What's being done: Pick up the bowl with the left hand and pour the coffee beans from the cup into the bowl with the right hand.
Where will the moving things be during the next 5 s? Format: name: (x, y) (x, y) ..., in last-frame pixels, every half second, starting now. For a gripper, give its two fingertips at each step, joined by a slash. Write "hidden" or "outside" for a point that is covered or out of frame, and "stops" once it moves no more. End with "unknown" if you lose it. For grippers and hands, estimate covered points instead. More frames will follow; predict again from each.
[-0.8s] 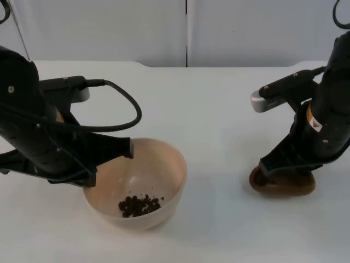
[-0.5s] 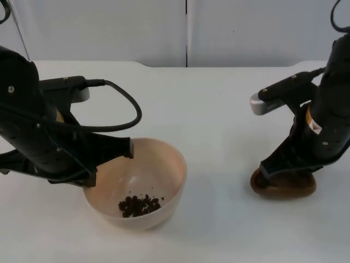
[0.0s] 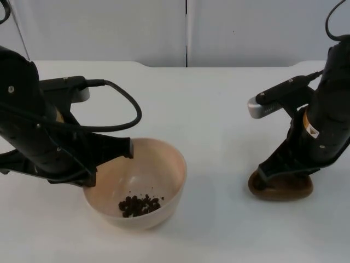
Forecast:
brown triangular wooden cup: (281, 180) (283, 183) (285, 186) stops
robot's left gripper: (92, 185)/(92, 185) (86, 189)/(93, 188) (68, 187)/(110, 182) (67, 159)/(110, 153) (55, 99)/(101, 90) (12, 57)/(63, 48) outside/(20, 25) outside outside outside outside
robot's right gripper: (297, 172)/(300, 170) (298, 178)/(301, 176) (290, 185)/(313, 173) (288, 149)/(322, 133) (328, 57)/outside outside outside outside stops

